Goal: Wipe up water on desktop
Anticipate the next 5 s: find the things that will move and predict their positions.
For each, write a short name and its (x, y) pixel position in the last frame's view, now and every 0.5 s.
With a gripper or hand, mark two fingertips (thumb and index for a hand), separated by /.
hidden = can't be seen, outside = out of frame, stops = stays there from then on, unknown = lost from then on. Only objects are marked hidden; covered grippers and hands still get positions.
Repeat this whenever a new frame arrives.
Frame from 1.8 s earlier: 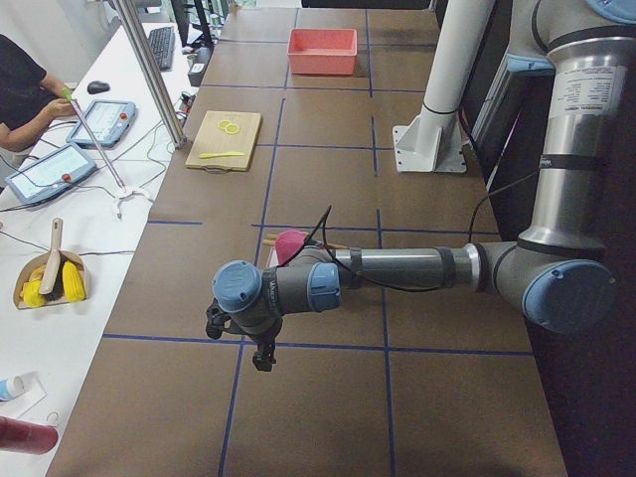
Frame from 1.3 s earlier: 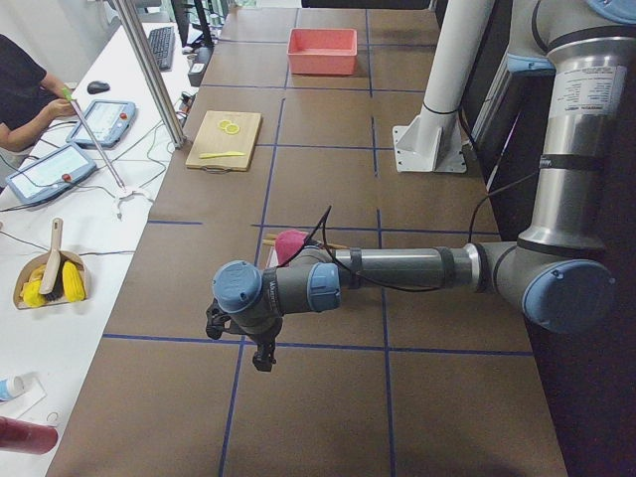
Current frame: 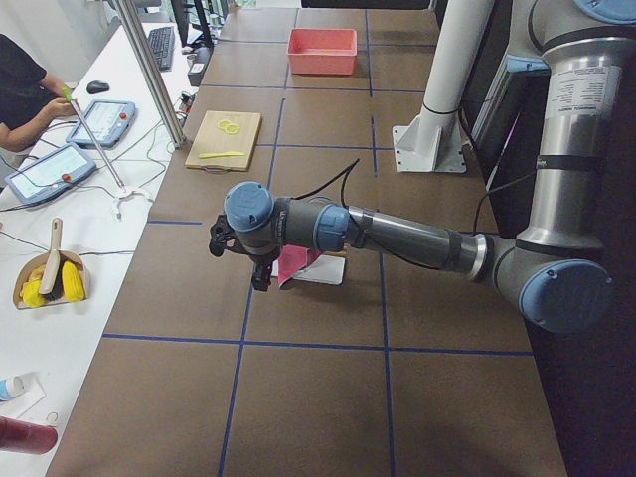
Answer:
pink cloth: (294, 256) (294, 256) (294, 256) (294, 256) (294, 256) (294, 256) (294, 256) (294, 256) (294, 248) (295, 229) (295, 209)
left gripper: (259, 291)/(261, 284) (274, 281)/(275, 274) (289, 271)/(289, 264) (297, 269)/(297, 262) (302, 268)/(302, 261) (302, 265)/(302, 258) (302, 261)/(302, 255) (303, 260)/(303, 255) (303, 248)/(303, 244) (303, 219)/(303, 215) (302, 189)/(302, 186)

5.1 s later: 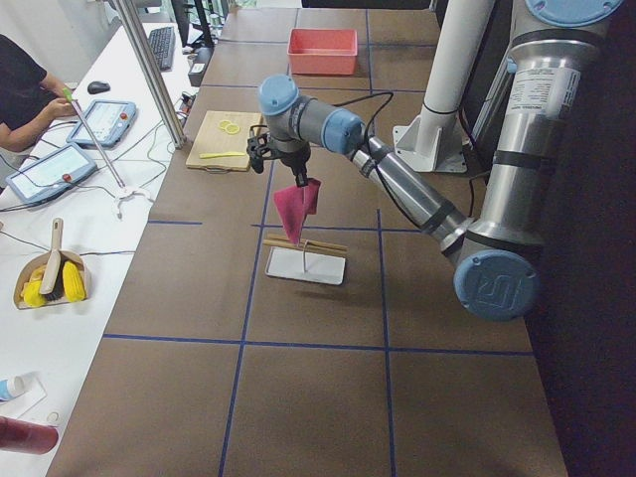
pink cloth: (295, 207) (285, 177) (278, 154) (275, 146) (280, 138) (289, 129) (298, 121) (304, 120) (311, 118) stops
left gripper: (302, 186)/(302, 183) (293, 157)/(293, 154) (285, 135)/(285, 132) (283, 129)/(283, 126) (287, 121)/(287, 118) (296, 113)/(296, 110) (304, 106)/(304, 103) (309, 105)/(309, 102) (315, 103)/(315, 100) stops
right gripper: outside outside (297, 26)/(301, 26) (296, 45)/(303, 47) (303, 60)/(312, 62) (313, 72)/(325, 74) (322, 83)/(336, 86) stops

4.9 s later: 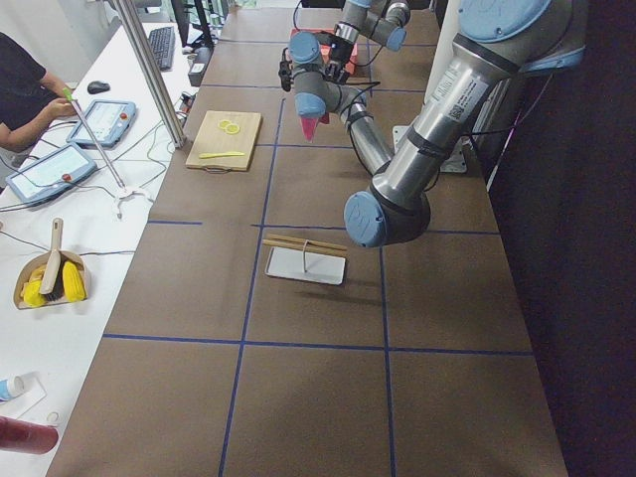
pink cloth: (312, 117) (313, 118) (315, 118) (320, 114) (329, 102) (338, 90) (340, 89) (340, 93) (337, 98) (321, 104) (316, 106)
left gripper: (317, 102)/(317, 99) (317, 102)/(317, 99) (317, 103)/(317, 99) (314, 107)/(314, 101) (298, 114)/(299, 108) (283, 121)/(283, 115) (274, 142)/(275, 136) (268, 170)/(269, 165) (263, 195)/(264, 190) (264, 197)/(265, 191) (261, 214)/(262, 208)
right gripper: (324, 84)/(337, 87) (325, 85)/(335, 87) (325, 85)/(332, 87) (328, 84)/(332, 85) (336, 75)/(340, 76) (344, 67)/(347, 67) (343, 69)/(346, 69) (338, 77)/(341, 77) (332, 85)/(335, 85) (313, 94)/(316, 94) (309, 97)/(312, 97)

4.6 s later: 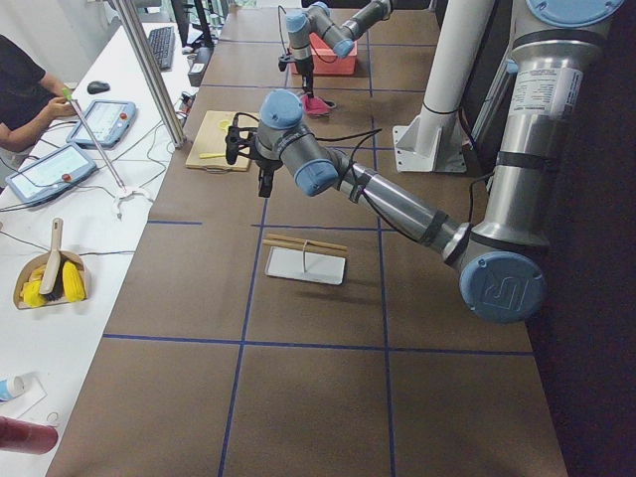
pink cloth: (316, 105) (316, 106) (317, 106) (317, 106) (336, 116) (337, 115) (317, 103) (298, 91) (303, 64) (310, 37) (316, 18)
left gripper: (264, 198)/(265, 192) (260, 221)/(261, 215) (255, 243)/(256, 237) (250, 266)/(252, 260) (250, 277)/(252, 271) (251, 283)/(253, 277) (252, 287)/(254, 281) (253, 290)/(255, 284) (254, 311)/(256, 305) (255, 333)/(256, 326) (255, 351)/(256, 344)
right gripper: (308, 96)/(311, 96) (310, 98)/(313, 98) (311, 99)/(314, 99) (313, 100)/(316, 100) (332, 109)/(335, 109) (332, 107)/(335, 107) (312, 93)/(315, 93) (293, 79)/(296, 79) outside outside outside

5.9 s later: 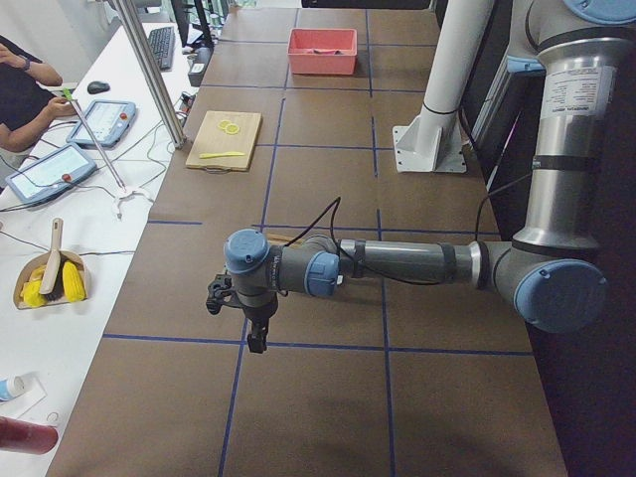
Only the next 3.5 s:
left gripper: (256, 353)/(257, 346) (262, 356)/(263, 349) (268, 360)/(269, 353) stops
human hand on the right: (2, 46)/(0, 54) (2, 45)/(0, 52) (1, 44)/(0, 51) (1, 43)/(0, 49) (2, 42)/(0, 48) (3, 42)/(0, 47) (18, 56)/(18, 60) (59, 92)/(66, 96)

